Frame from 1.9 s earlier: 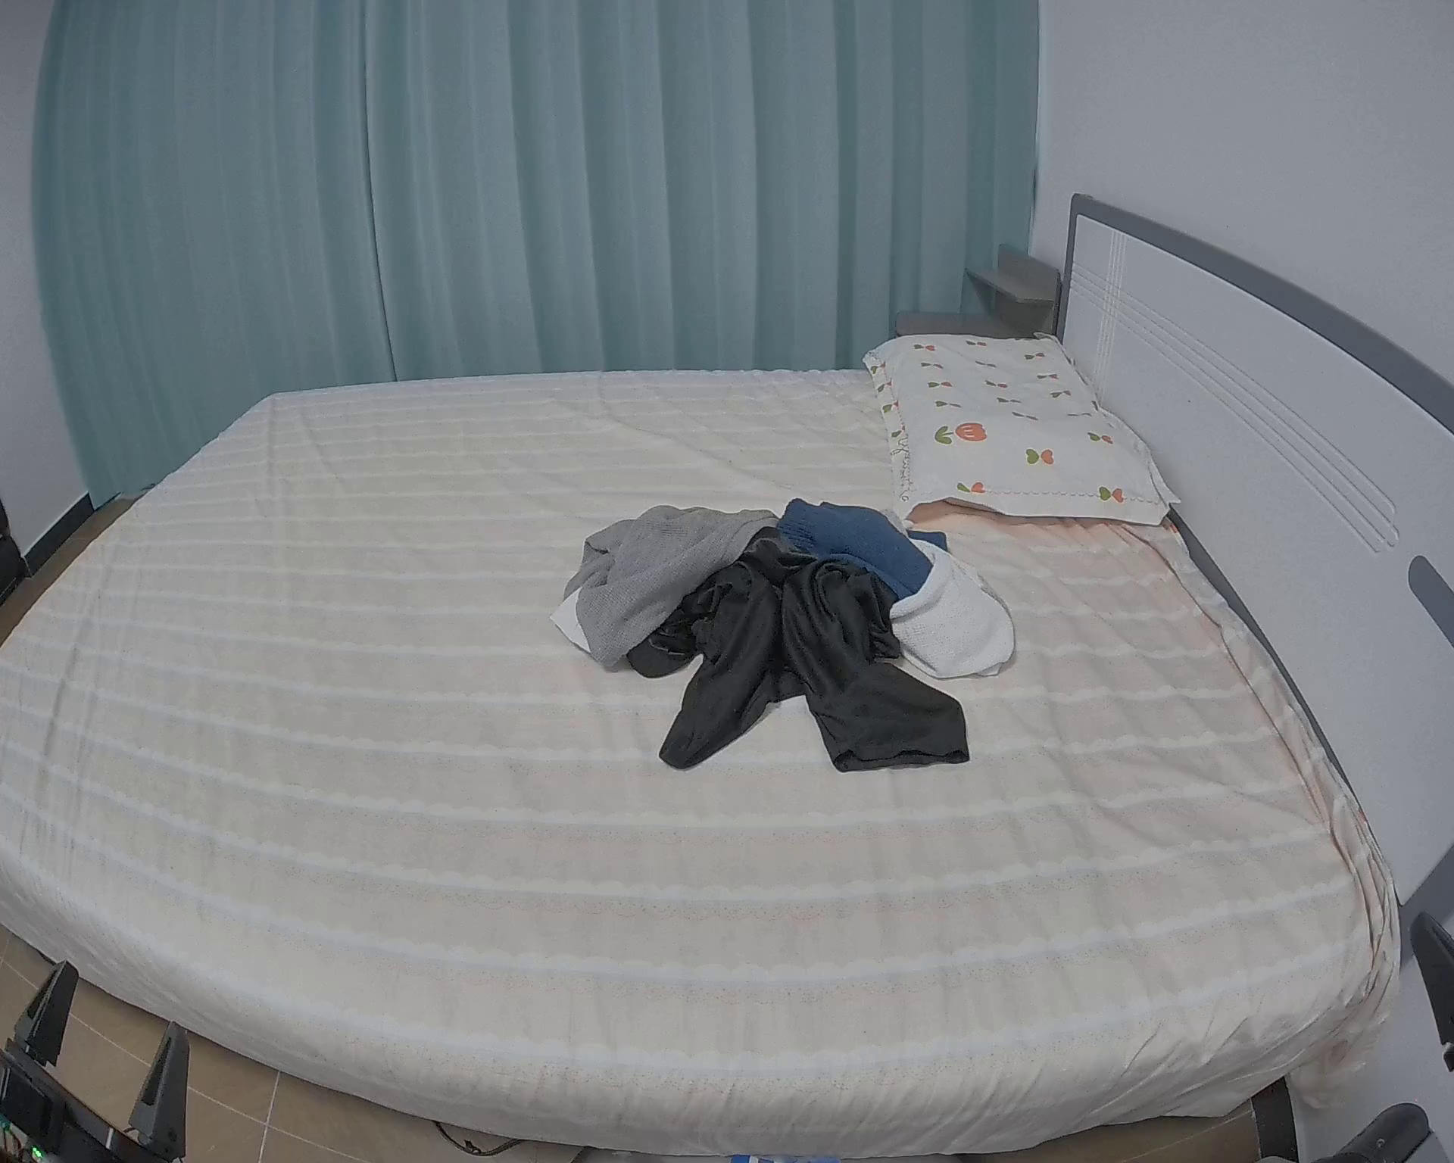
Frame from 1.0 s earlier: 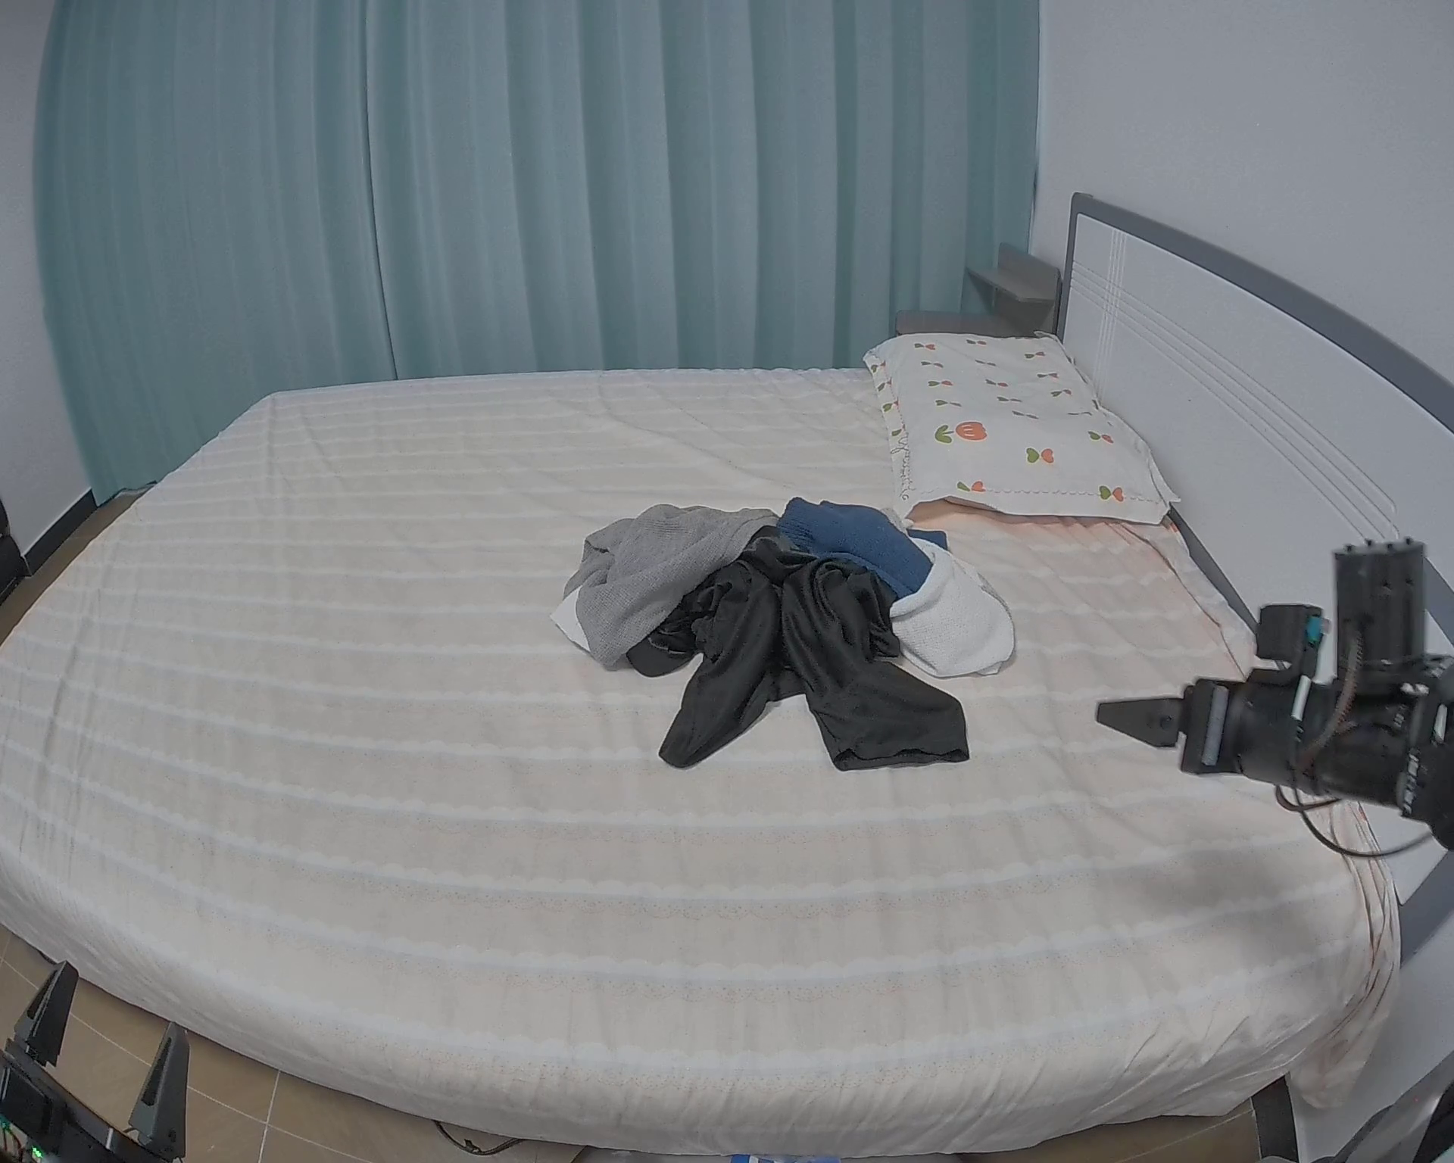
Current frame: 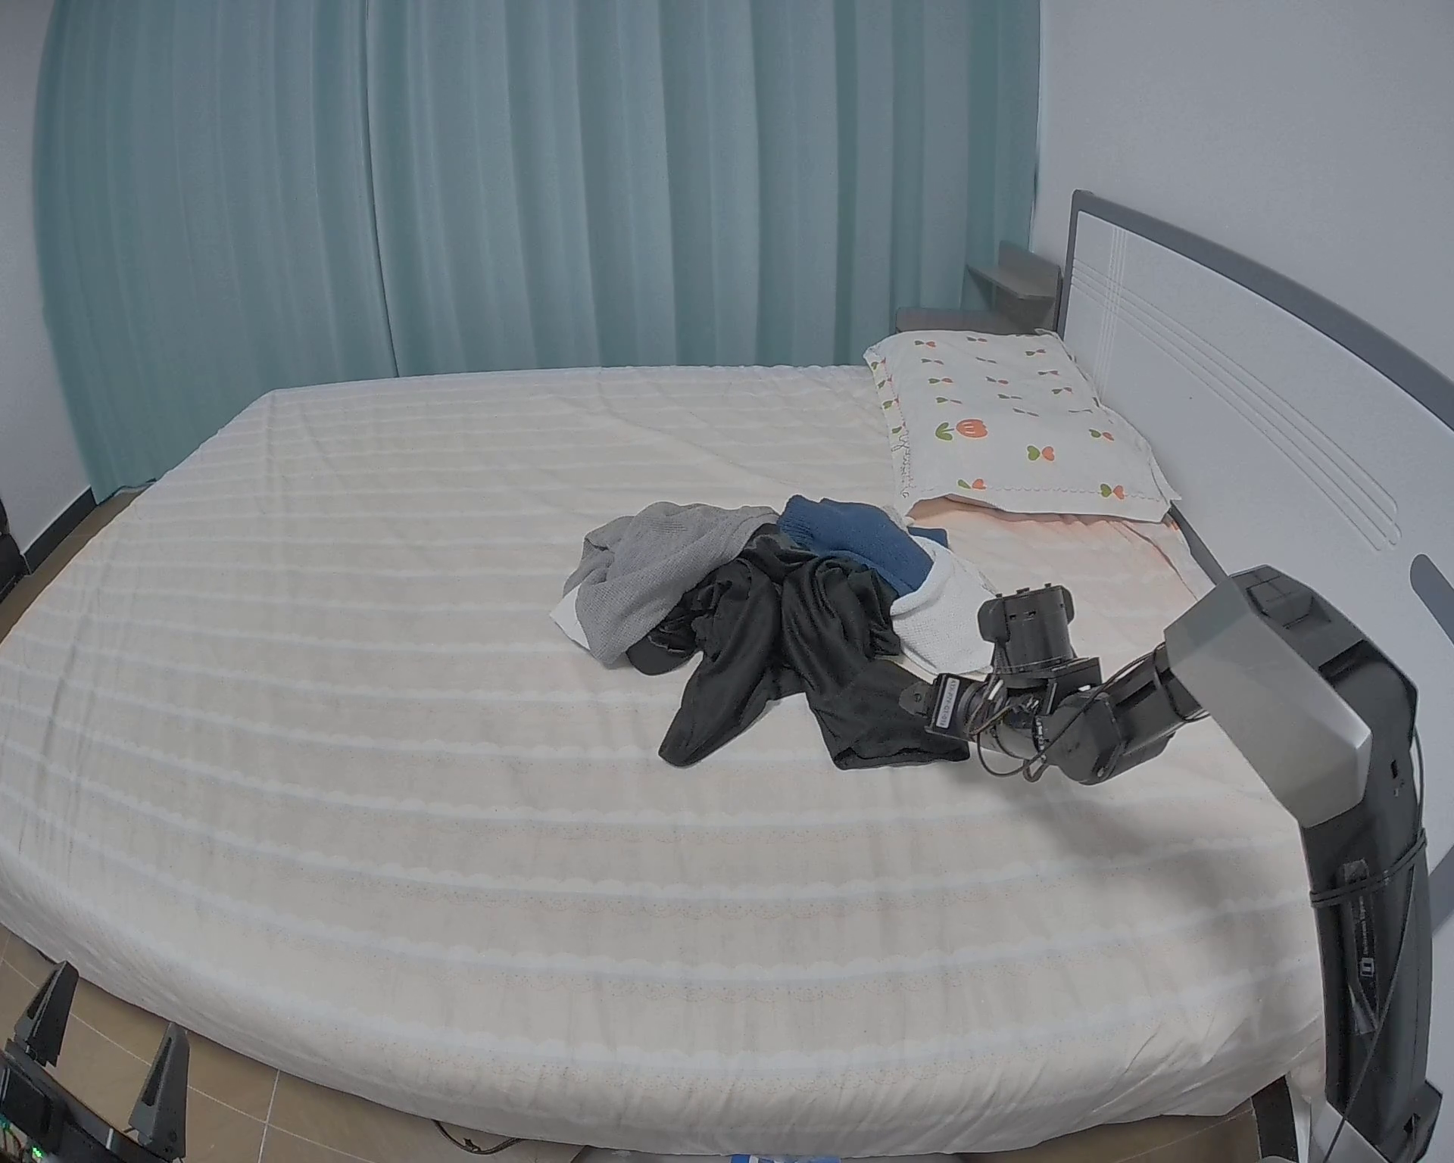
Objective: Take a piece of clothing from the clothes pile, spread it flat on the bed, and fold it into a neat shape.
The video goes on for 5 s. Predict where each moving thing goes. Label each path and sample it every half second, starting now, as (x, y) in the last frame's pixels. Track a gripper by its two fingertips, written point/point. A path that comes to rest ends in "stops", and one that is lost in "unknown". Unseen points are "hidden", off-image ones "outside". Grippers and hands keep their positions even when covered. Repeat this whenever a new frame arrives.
black T-shirt: (804, 661) (805, 659) (806, 657) (822, 685) (849, 733) (867, 746) (882, 750) (892, 749) (901, 747) (909, 747) (927, 740)
robot's left gripper: (74, 968)/(177, 1028) (74, 968)/(177, 1028) (74, 968)/(177, 1028) (74, 968)/(177, 1028) (74, 968)/(177, 1028) (75, 963)/(186, 1035) (35, 839)/(124, 913) (242, 775)/(349, 838) (488, 763)/(606, 801) (666, 789)/(776, 821) (687, 763)/(794, 786)
robot's right gripper: (909, 689)/(994, 711) (874, 720)/(955, 735) (921, 720)/(928, 721) (944, 734)/(951, 736) (977, 806)/(985, 808) (1049, 756)/(1054, 759) (1060, 721)/(1066, 724) (1075, 690)/(1081, 693) (1102, 679)/(1107, 682) (1122, 667)/(1127, 671) (1139, 630)/(1144, 634)

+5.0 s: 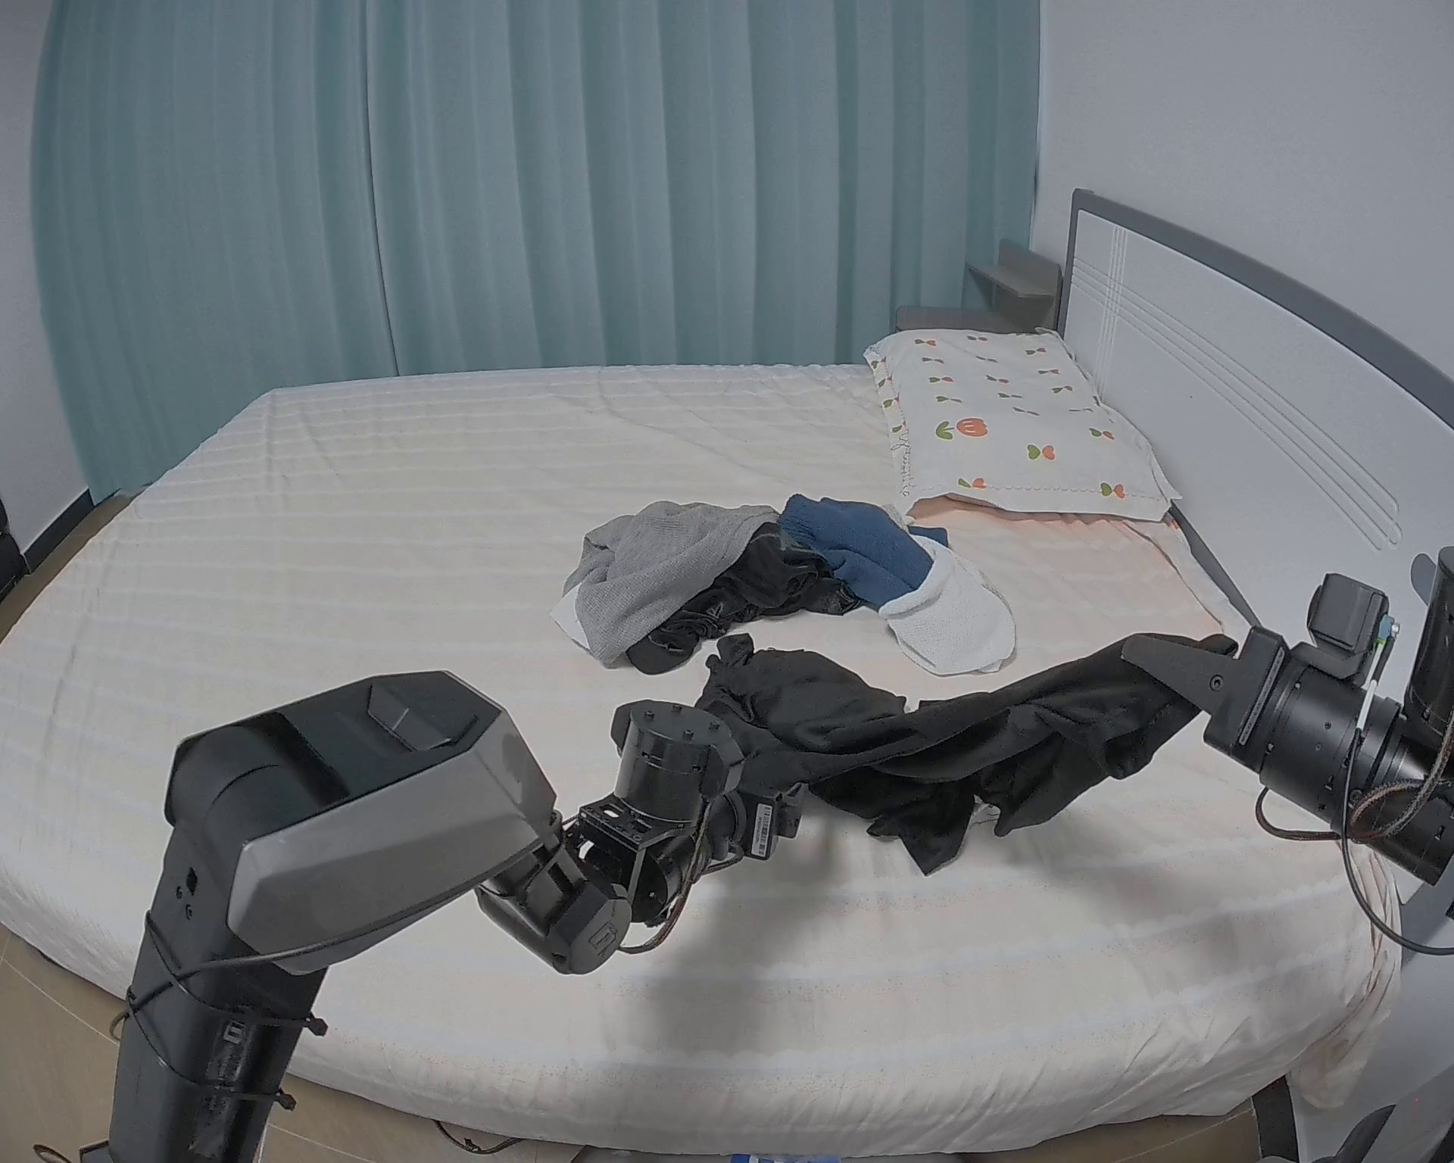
black T-shirt: (927, 740) (941, 736) (938, 700) (920, 706) (881, 759) (847, 793) (832, 805) (830, 803) (834, 796) (841, 785) (851, 777)
robot's left gripper: (687, 763)/(794, 786) (698, 764)/(728, 765) (690, 689)/(696, 686) (620, 584)/(627, 579) (673, 719)/(679, 714) (675, 782)/(681, 778) (663, 778)/(668, 774) (662, 781)/(668, 777) (662, 775)/(667, 771) (649, 762)/(654, 758) (646, 758)/(651, 753)
robot's right gripper: (1139, 630)/(1144, 634) (1147, 613)/(1152, 618) (1138, 619)/(1143, 623) (1147, 377)/(1150, 384) (1005, 629)/(1010, 633) (977, 715)/(981, 719) (977, 722)/(982, 726) (976, 721)/(981, 725) (976, 718)/(981, 722) (978, 715)/(983, 719) (1006, 686)/(1012, 690)

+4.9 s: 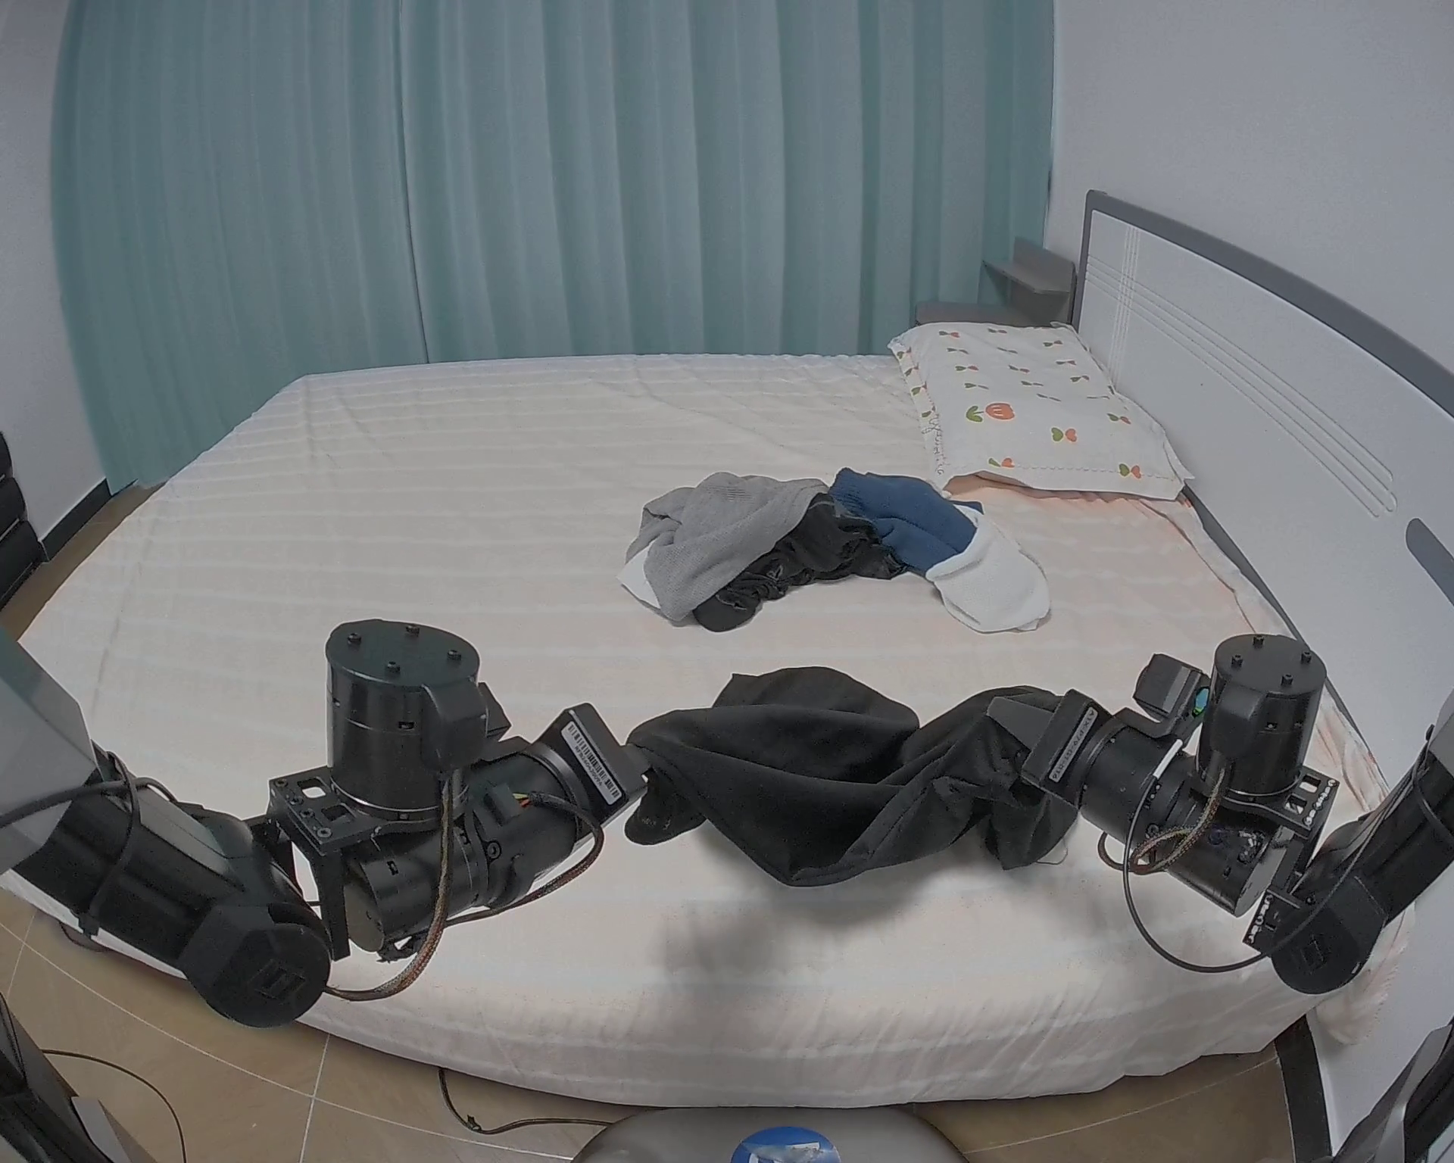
black T-shirt: (847, 777) (868, 779) (879, 770) (884, 770) (883, 771) (877, 772) (871, 787) (888, 750) (885, 605) (837, 644) (820, 728)
robot's left gripper: (646, 759)/(652, 755) (646, 757)/(651, 752) (644, 752)/(649, 747) (641, 748)/(646, 744) (639, 747)/(645, 743) (633, 743)/(638, 738) (622, 760)/(627, 756) (542, 734)/(548, 729) (426, 454)/(431, 446) (505, 439)/(510, 433) (583, 532)/(587, 528)
robot's right gripper: (1000, 694)/(1006, 698) (1013, 663)/(1019, 667) (1013, 644)/(1018, 648) (1016, 632)/(1021, 636) (1015, 633)/(1020, 637) (1015, 634)/(1020, 639) (1020, 663)/(1026, 667) (1132, 636)/(1137, 640) (1319, 176)/(1322, 187) (1165, 252)/(1171, 259) (1050, 403)/(1055, 408)

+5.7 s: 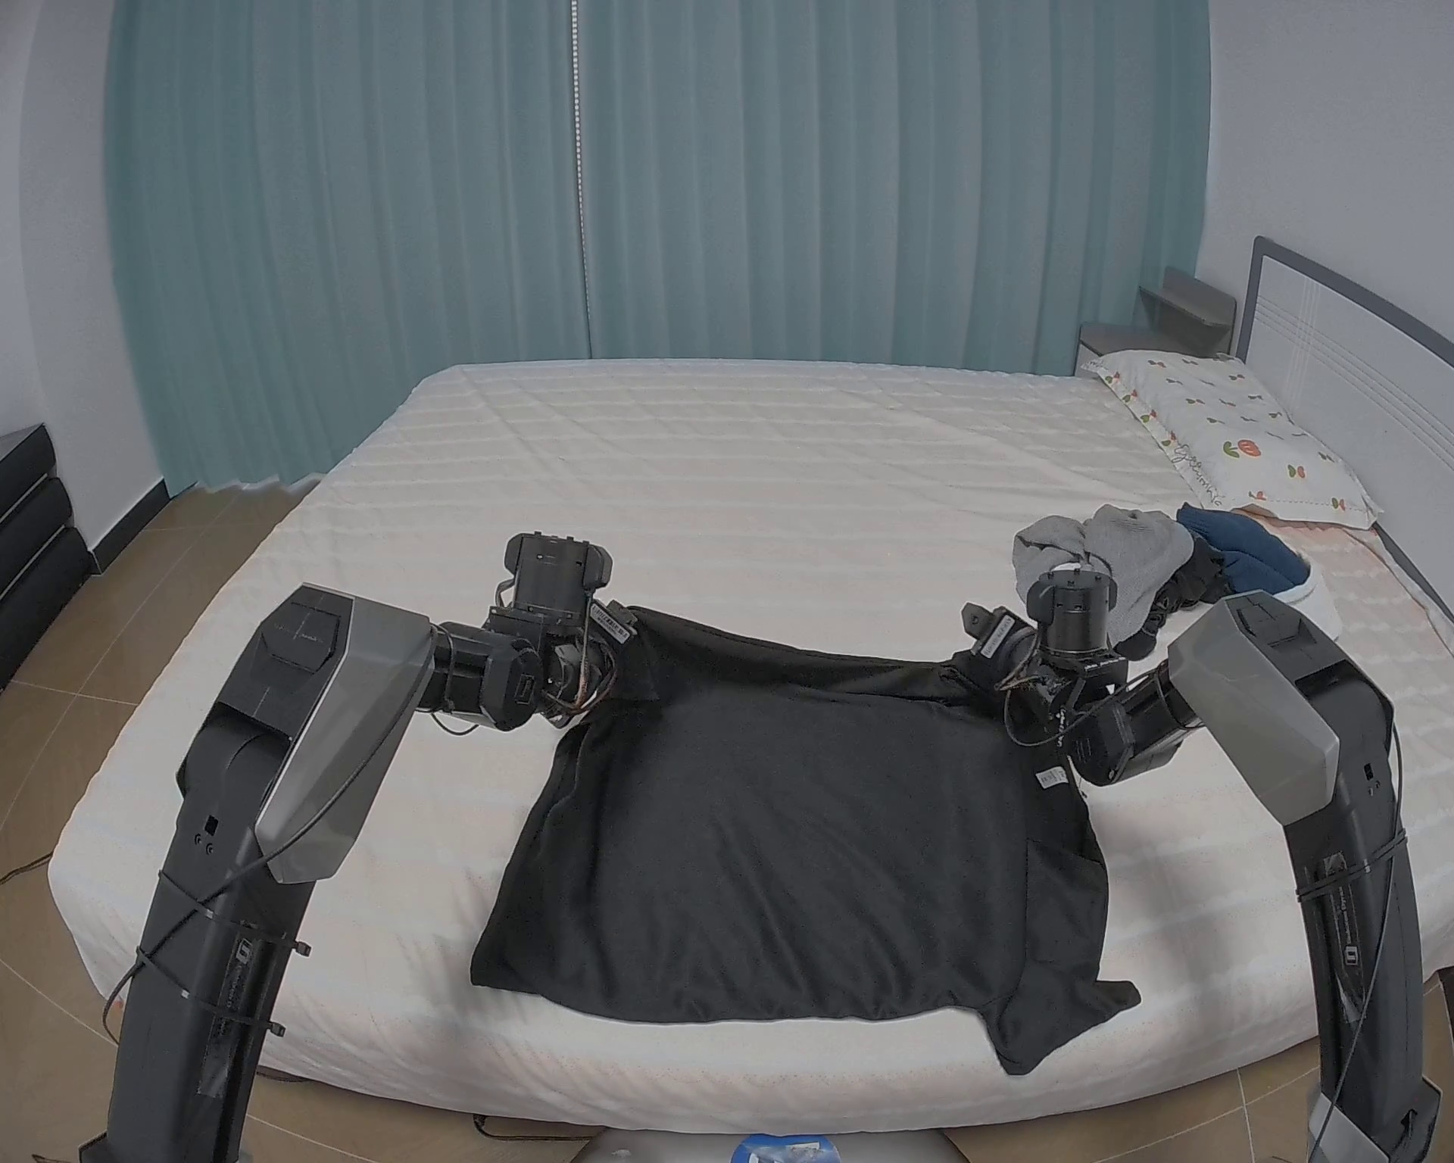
black T-shirt: (809, 841) (809, 844) (809, 845) (808, 839) (807, 829) (802, 788) (761, 790) (733, 802) (722, 806) stops
robot's left gripper: (573, 692)/(627, 625) (524, 738)/(588, 670) (518, 768)/(589, 698) (485, 839)/(555, 762) (497, 883)/(558, 796) (509, 924)/(573, 840) (511, 927)/(576, 844) (447, 912)/(526, 849) (403, 933)/(475, 874) (403, 917)/(459, 871) (410, 908)/(414, 905)
robot's right gripper: (983, 601)/(1049, 647) (1052, 633)/(1116, 680) (1059, 697)/(1120, 748) (1065, 775)/(1123, 828) (1064, 831)/(1115, 883) (1055, 846)/(1108, 896) (1053, 846)/(1110, 896) (1029, 865)/(1094, 910) (1018, 884)/(1083, 928) (1013, 886)/(1078, 930) (1006, 894)/(1070, 939)

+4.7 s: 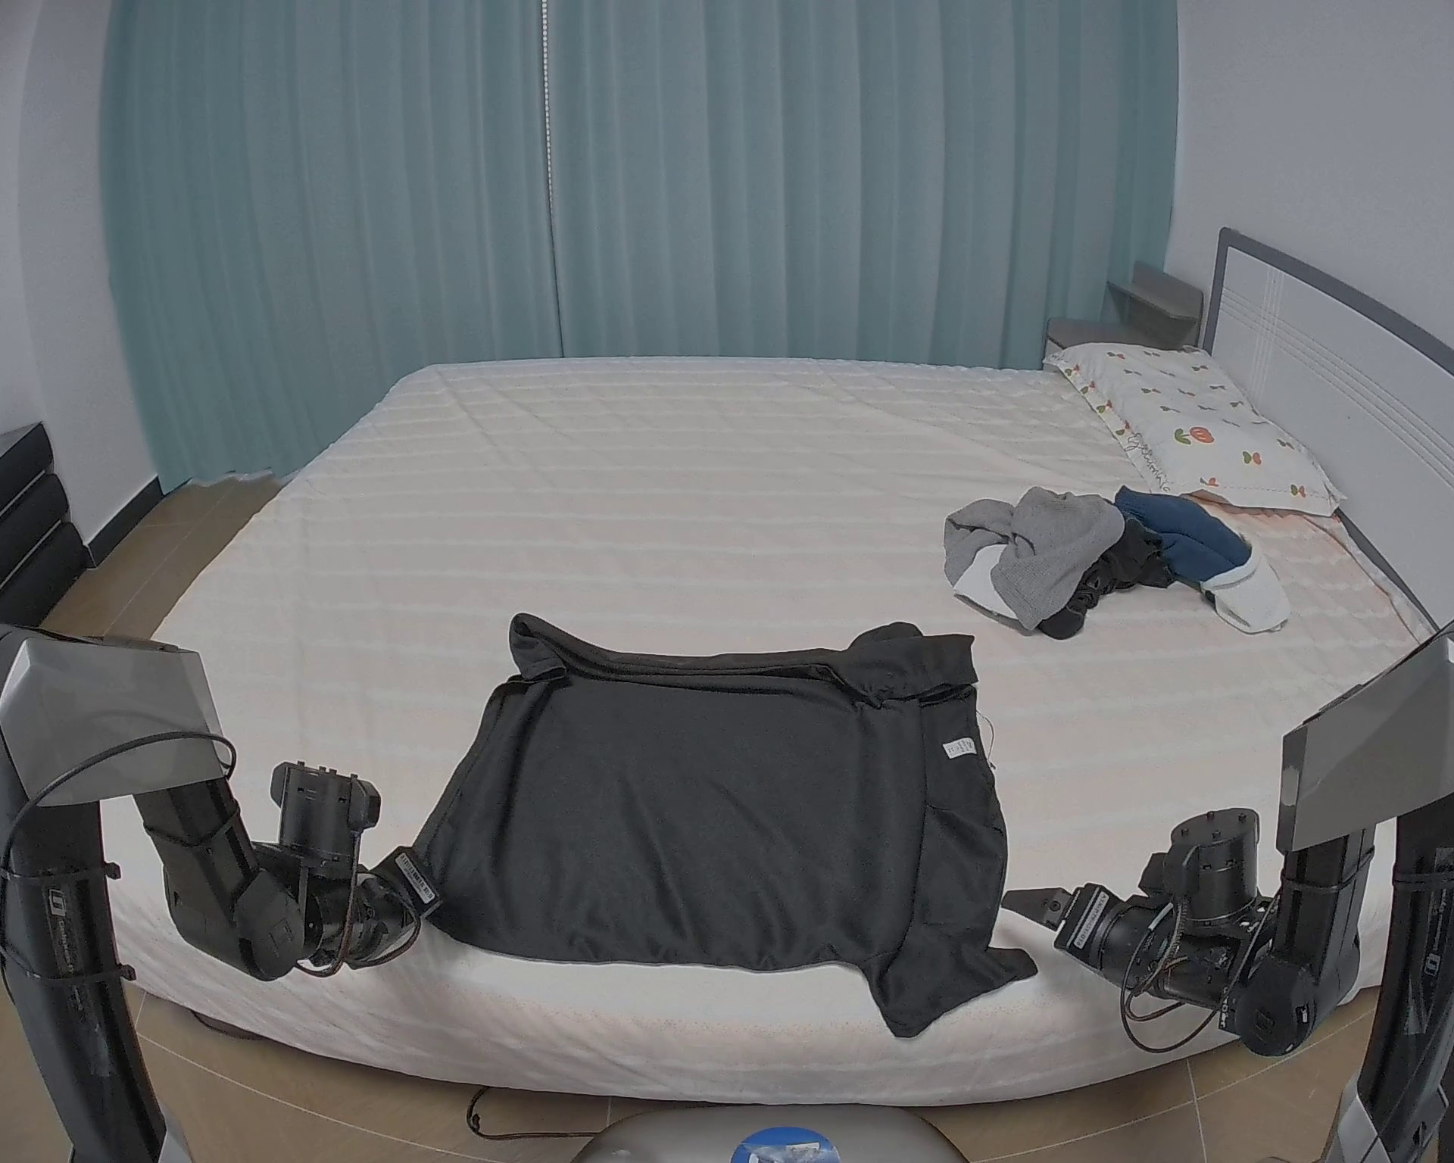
black T-shirt: (722, 806) (722, 806) (721, 806) (719, 808) (711, 813) (705, 820) (702, 825) stops
robot's left gripper: (422, 907)/(429, 900) (410, 905)/(414, 902) (411, 913)/(415, 910) (409, 922)/(413, 919) (392, 959)/(396, 957) (363, 985)/(368, 984) (365, 978)/(370, 977) (363, 985)/(368, 983) stops
robot's right gripper: (1010, 888)/(1075, 932) (992, 918)/(1060, 958) (998, 948)/(1044, 969) (1035, 984)/(1039, 984) (1053, 994)/(1058, 994) (985, 963)/(1066, 971) (1005, 981)/(1009, 981) (1039, 1037)/(1043, 1036) (1002, 1026)/(1073, 1019) (991, 893)/(1065, 912) (995, 883)/(1012, 891)

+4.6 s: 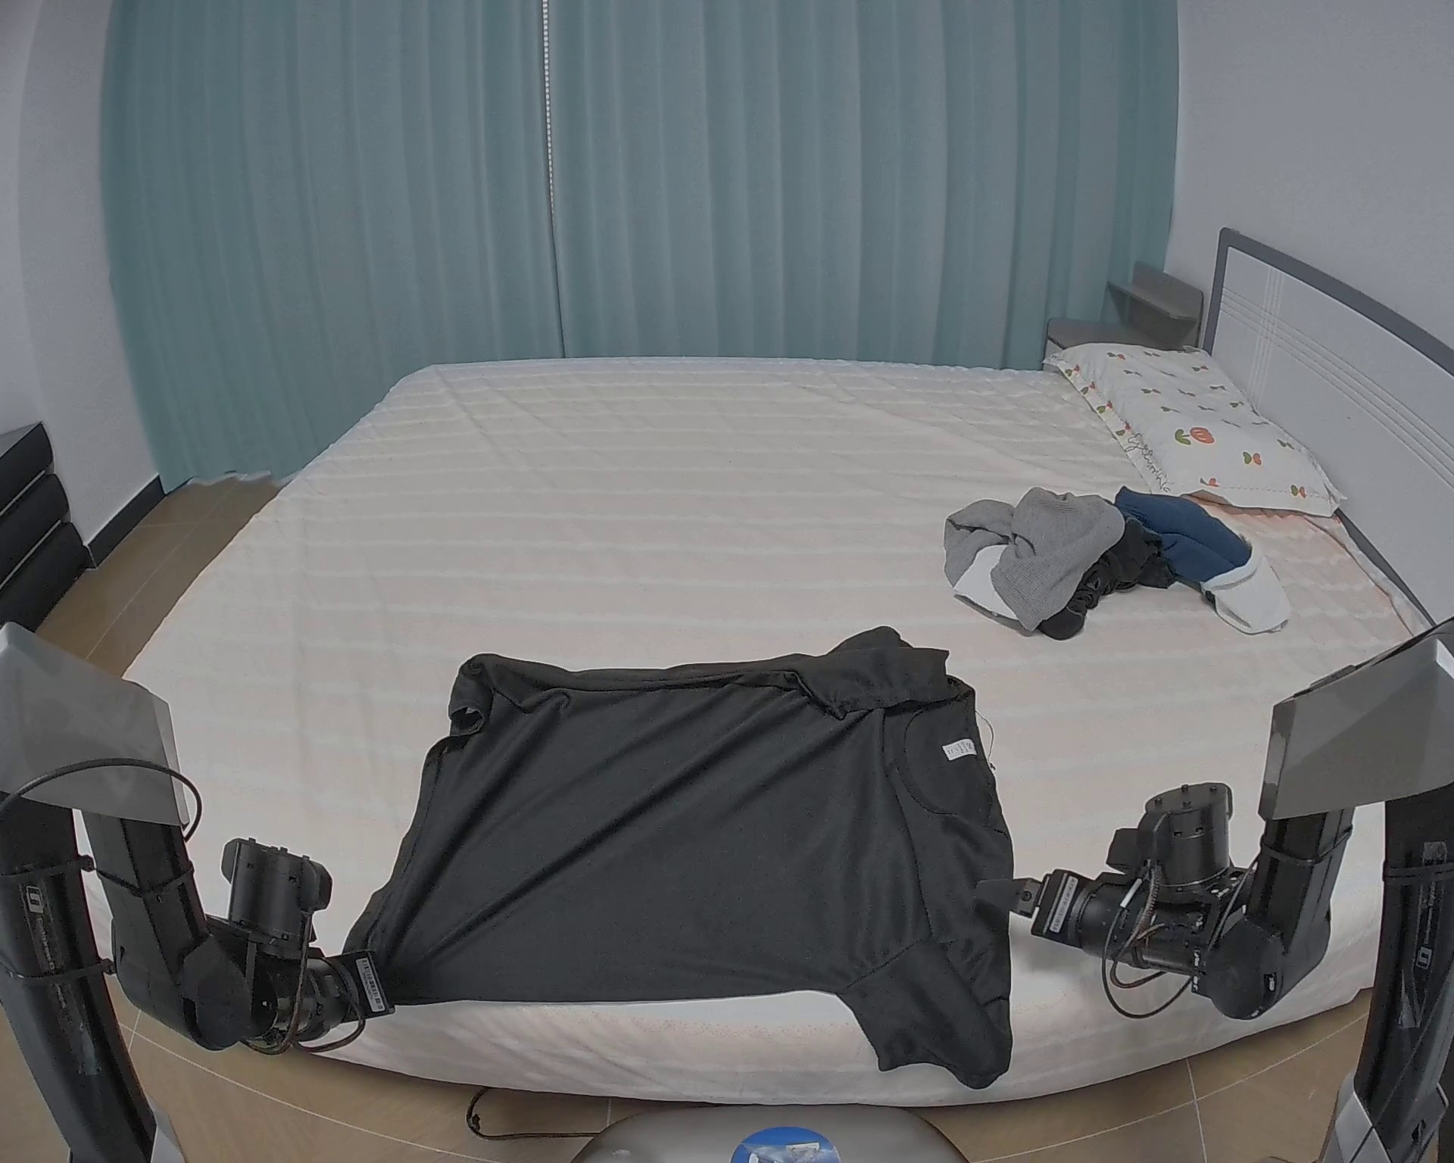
black T-shirt: (697, 836) (700, 836) (703, 837) (706, 838) (706, 838) (717, 839) (759, 845) (768, 897) stops
robot's left gripper: (359, 991)/(364, 990) (358, 993)/(363, 992) (357, 994)/(362, 993) (353, 986)/(373, 981) (333, 947)/(415, 910) (335, 924)/(405, 875) (339, 923)/(407, 869) (366, 897)/(424, 828) (405, 790)/(463, 717) (487, 757)/(551, 691) (486, 781)/(551, 717)
robot's right gripper: (983, 878)/(1055, 905) (1009, 887)/(1013, 889) (1051, 875)/(1055, 877) (1043, 879)/(1069, 894) (1033, 818)/(1084, 878) (1035, 797)/(1076, 868) (1037, 783)/(1076, 855) (1037, 783)/(1076, 855) (1035, 785)/(1067, 861) (1030, 796)/(1061, 871) (1027, 804)/(1059, 877)

